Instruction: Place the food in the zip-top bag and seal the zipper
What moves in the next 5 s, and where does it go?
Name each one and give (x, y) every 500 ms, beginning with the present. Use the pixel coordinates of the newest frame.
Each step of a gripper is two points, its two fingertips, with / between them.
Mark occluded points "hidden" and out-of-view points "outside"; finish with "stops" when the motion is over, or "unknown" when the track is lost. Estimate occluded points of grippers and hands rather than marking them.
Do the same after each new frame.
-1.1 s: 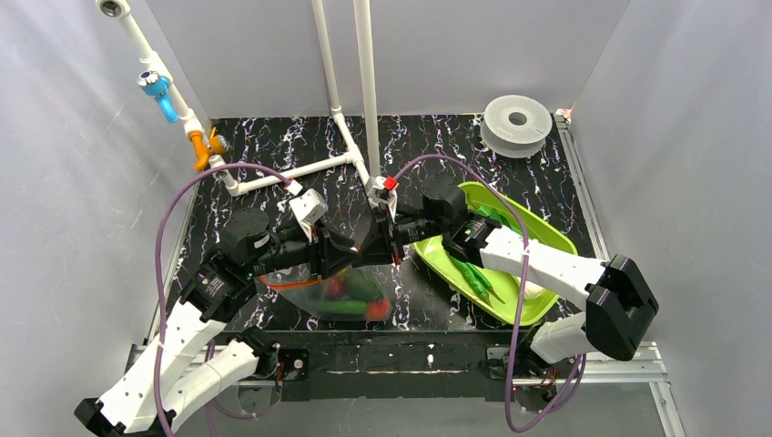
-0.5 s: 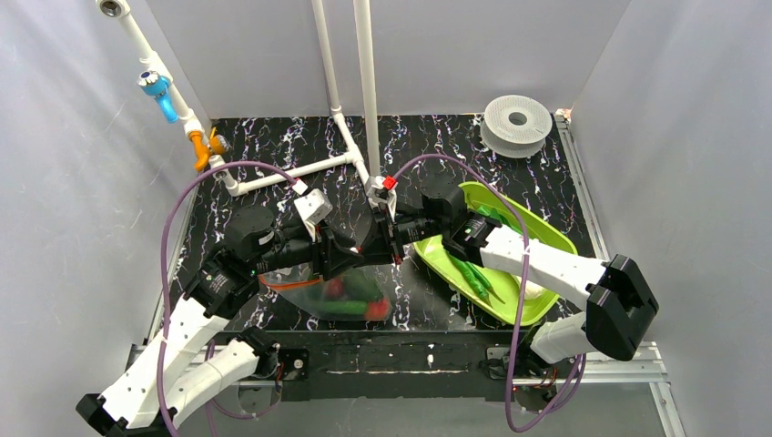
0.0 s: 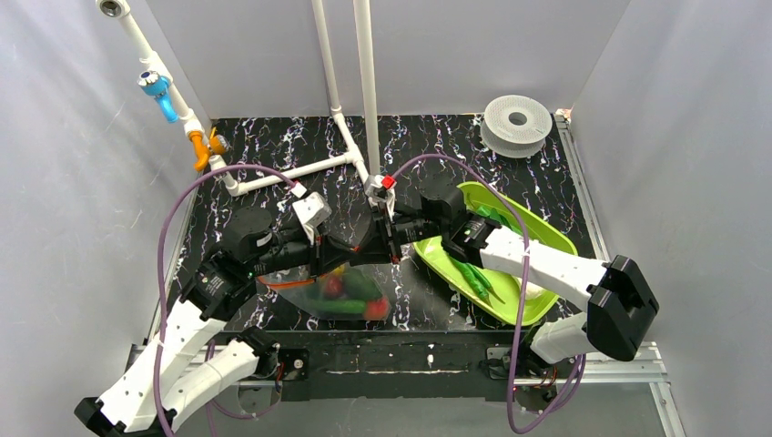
clear zip-top bag with vegetables: (333, 290) (338, 293) (349, 284) (356, 281) (360, 280) (360, 271) (357, 262) (359, 262) stops
robot's left gripper: (355, 252)/(355, 252) (344, 255)/(344, 256) (332, 262)/(333, 263) (318, 277)/(319, 277) (310, 281)/(310, 281) (288, 264)/(309, 280) (266, 266)/(291, 275) (260, 272)/(286, 280) (258, 270)/(286, 279) (221, 253)/(249, 267) (195, 252)/(224, 270)
robot's right gripper: (349, 260)/(349, 260) (361, 249)/(361, 249) (395, 232)/(395, 232) (406, 232)/(406, 232) (406, 234)/(406, 234) (401, 228)/(401, 228) (393, 213)/(393, 213) (400, 224)/(409, 223) (407, 215)/(439, 208) (477, 212)/(514, 201) (551, 207)/(591, 203)

